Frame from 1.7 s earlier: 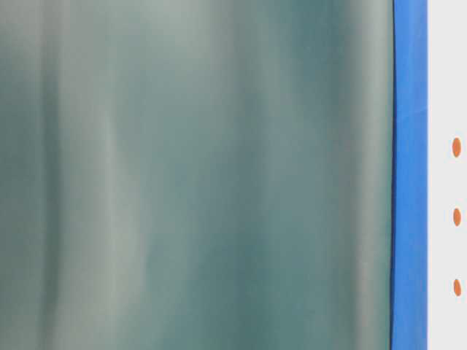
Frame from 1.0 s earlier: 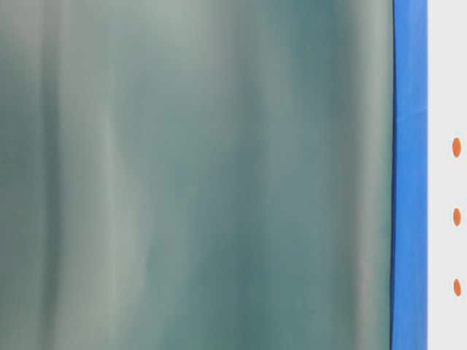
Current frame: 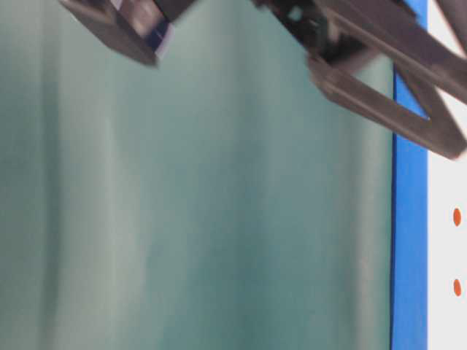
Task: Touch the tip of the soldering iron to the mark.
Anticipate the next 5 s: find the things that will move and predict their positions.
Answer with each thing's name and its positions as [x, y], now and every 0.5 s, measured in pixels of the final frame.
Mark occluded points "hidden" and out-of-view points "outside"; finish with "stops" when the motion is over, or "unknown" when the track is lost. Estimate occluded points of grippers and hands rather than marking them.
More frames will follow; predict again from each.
red-handled soldering iron: hidden hidden hidden hidden hidden hidden [392, 150] [349, 154] [328, 150] [337, 135] [348, 121]
robot's right gripper: [442, 94] outside outside outside outside [379, 67] [374, 85] [334, 114] [308, 124] [309, 120] [333, 91]

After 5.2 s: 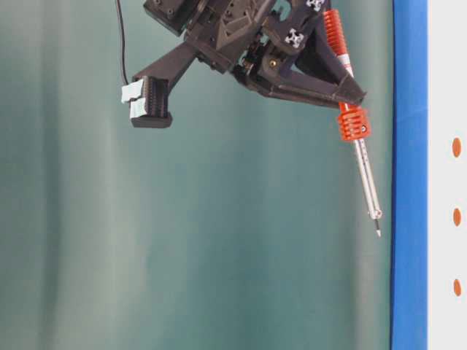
red-handled soldering iron: [352, 115] [352, 115] [379, 137] [406, 158] [422, 166] [425, 167] [425, 167] [423, 167] [402, 169] [354, 169] [352, 150]
robot's right gripper: [332, 92] [333, 92] [336, 100] [379, 138] [400, 146] [400, 146] [401, 146] [401, 146] [379, 147] [330, 146] [330, 129]

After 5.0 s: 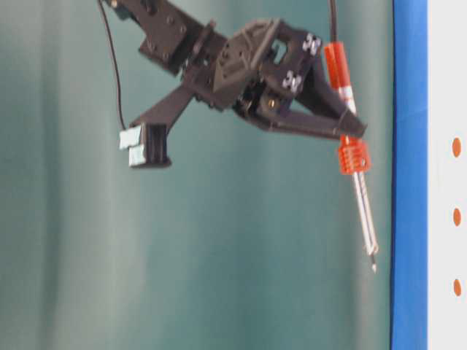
red-handled soldering iron: [352, 149] [350, 115] [349, 95] [350, 95] [351, 95] [387, 93] [425, 98] [426, 97] [426, 97] [409, 98] [369, 101]
robot's right gripper: [330, 128] [332, 73] [330, 72] [329, 71] [330, 71] [364, 72] [401, 77] [405, 77] [405, 77] [405, 77] [387, 83]

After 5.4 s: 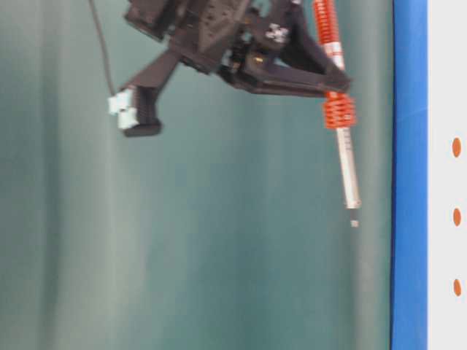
red-handled soldering iron: [338, 104] [318, 93] [310, 57] [311, 35] [317, 32] [371, 33] [417, 32] [425, 31] [425, 31] [423, 30] [388, 31]
robot's right gripper: [317, 82] [287, 79] [292, 27] [292, 13] [293, 12] [346, 13] [401, 12] [403, 11] [402, 11] [402, 11] [372, 13]

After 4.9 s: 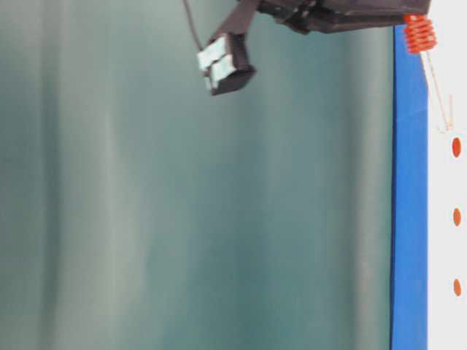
red-handled soldering iron: [417, 28] [326, 37] [306, 36] [328, 35] [378, 38] [429, 40] [466, 168] hidden hidden hidden hidden
robot's right gripper: [396, 9] [289, 17] [288, 16] outside outside outside [442, 140] outside outside outside outside

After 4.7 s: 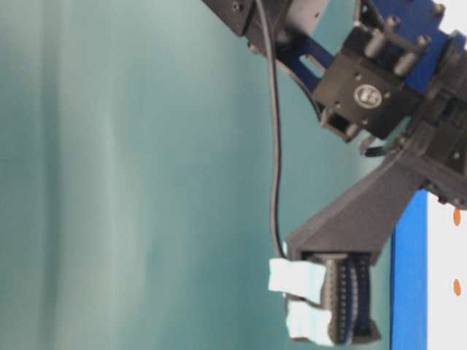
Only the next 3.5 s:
robot's right gripper: outside outside [440, 174] [376, 173] [324, 177] [239, 38] outside outside

